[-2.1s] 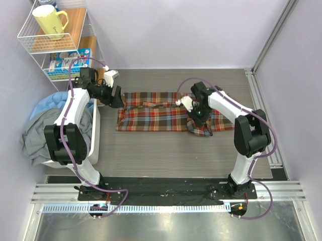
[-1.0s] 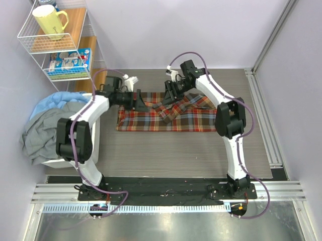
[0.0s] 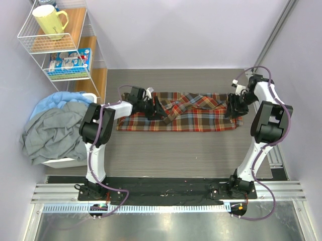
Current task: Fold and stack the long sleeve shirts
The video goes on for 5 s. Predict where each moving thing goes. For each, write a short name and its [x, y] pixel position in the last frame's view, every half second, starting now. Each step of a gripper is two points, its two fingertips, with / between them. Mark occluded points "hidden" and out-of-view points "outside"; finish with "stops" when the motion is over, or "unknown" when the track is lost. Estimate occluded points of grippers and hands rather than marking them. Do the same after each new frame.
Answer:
robot's left gripper: [162, 118]/[167, 115] [166, 114]/[166, 114] [170, 109]/[170, 109] [172, 102]/[172, 102] [169, 97]/[169, 97] [161, 101]/[161, 101] [153, 106]/[153, 106] [145, 114]/[148, 114] [140, 101]/[145, 104] [133, 124]/[136, 126] [138, 122]/[142, 128]
robot's right gripper: [225, 117]/[231, 118] [226, 118]/[233, 119] [226, 111]/[233, 112] [226, 114]/[227, 114] [229, 114]/[229, 114] [228, 119]/[230, 120] [229, 113]/[230, 113] [227, 116]/[233, 117] [221, 116]/[226, 115] [219, 116]/[223, 115] [218, 94]/[226, 91]

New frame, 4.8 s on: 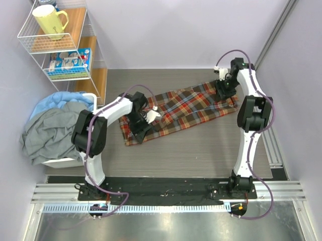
red plaid long sleeve shirt: [176, 111] [176, 111] [176, 111] [176, 111] [176, 111] [176, 111] [176, 111] [174, 117] [173, 124] [173, 130] [175, 133]
robot's left gripper: [138, 138]/[141, 143] [139, 93]/[150, 103] [139, 93]/[151, 101] [139, 95]/[150, 103] [138, 97]/[150, 106] [135, 102]/[146, 109] [133, 116]/[138, 120] [146, 148]/[149, 154] [145, 129]/[149, 134] [150, 147]/[152, 150] [151, 134]/[154, 137]
robot's right gripper: [217, 102]/[223, 100] [203, 89]/[211, 84] [192, 96]/[198, 92] [199, 98]/[199, 98] [194, 95]/[194, 95] [203, 96]/[210, 91] [210, 101]/[216, 98] [209, 101]/[213, 99] [194, 90]/[198, 87] [199, 97]/[202, 95] [196, 96]/[198, 96]

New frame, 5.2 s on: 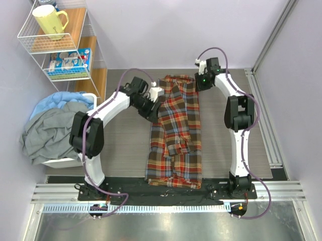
red plaid long sleeve shirt: [176, 134] [176, 134] [176, 134] [177, 132] [180, 129] [180, 129] [180, 129] [183, 126] [184, 123] stops
robot's left gripper: [152, 119]/[158, 123] [158, 102]/[165, 105] [157, 104]/[163, 106] [157, 104]/[159, 105] [155, 99]/[159, 101] [150, 99]/[157, 102] [154, 108]/[161, 110] [155, 110]/[158, 111] [150, 104]/[156, 107] [155, 102]/[161, 118] [163, 154]/[160, 168]
robot's right gripper: [196, 91]/[199, 90] [193, 86]/[199, 87] [195, 85]/[198, 85] [199, 82]/[199, 82] [199, 78]/[202, 78] [201, 76]/[208, 76] [194, 98]/[199, 99] [200, 98]/[200, 98] [199, 93]/[207, 94] [212, 97]/[220, 82] [216, 169]/[210, 155]

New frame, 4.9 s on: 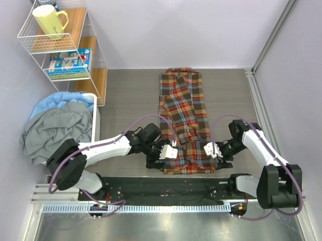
red plaid long sleeve shirt: [184, 123] [184, 123] [184, 122] [182, 120] [182, 115] [182, 104] [181, 100] [181, 99] [181, 99] [179, 109] [177, 118]
robot's left gripper: [163, 154]/[160, 168] [168, 161]/[163, 174] [165, 168]/[165, 169] [163, 165]/[163, 165] [165, 153]/[165, 153] [169, 106]/[169, 106] [164, 99]/[164, 99] [157, 88]/[162, 95] [166, 98]/[171, 102] [158, 120]/[162, 122] [157, 128]/[161, 130]
robot's right gripper: [216, 169]/[210, 155] [213, 174]/[208, 166] [205, 164]/[205, 164] [204, 158]/[204, 158] [201, 146]/[201, 146] [197, 104]/[197, 104] [195, 97]/[195, 97] [199, 96]/[202, 87] [191, 101]/[193, 100] [189, 116]/[191, 115] [190, 122]/[193, 121]

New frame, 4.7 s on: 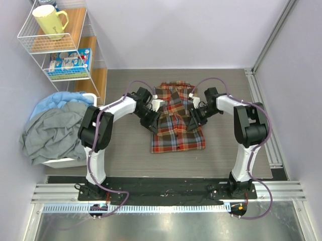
red plaid long sleeve shirt: [177, 118] [177, 117] [177, 112] [177, 112] [177, 112] [177, 112] [177, 112] [178, 112] [178, 112] [178, 115] [177, 125]
robot's left gripper: [154, 131]/[157, 133] [159, 124]/[163, 125] [156, 114]/[162, 115] [171, 138]/[178, 138] [164, 140]/[170, 135] [157, 127]/[162, 127] [159, 120]/[164, 120] [156, 123]/[162, 131] [168, 143]/[168, 152] [170, 143]/[170, 143] [171, 155]/[171, 155]
robot's right gripper: [188, 130]/[191, 129] [187, 122]/[190, 121] [187, 112]/[191, 112] [180, 133]/[186, 134] [184, 135]/[187, 142] [188, 124]/[191, 126] [179, 119]/[181, 120] [180, 113]/[182, 114] [175, 115]/[177, 115] [176, 117]/[177, 116] [173, 114]/[176, 113]

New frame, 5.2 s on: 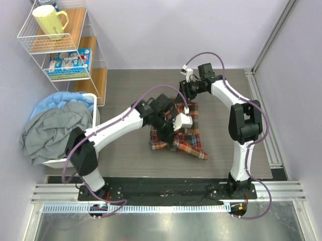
red plaid long sleeve shirt: [177, 130] [175, 122] [173, 123] [172, 136] [172, 148] [172, 148] [172, 146] [171, 140] [169, 147] [169, 151] [170, 154]
robot's left gripper: [172, 143]/[172, 143] [169, 113]/[169, 113] [164, 126]/[164, 126] [162, 144]/[162, 145] [165, 139]/[167, 144] [165, 145]/[166, 148] [165, 139]/[165, 139] [162, 126]/[162, 126] [162, 135]/[162, 136] [163, 141]/[163, 142] [163, 140]/[164, 140]
robot's right gripper: [175, 102]/[179, 101] [181, 99]/[184, 98] [179, 111]/[182, 111] [180, 123]/[183, 123] [174, 114]/[176, 114] [171, 121]/[174, 120] [172, 124]/[175, 123] [173, 124]/[175, 124] [175, 131]/[177, 131] [174, 121]/[176, 121] [172, 130]/[173, 130]

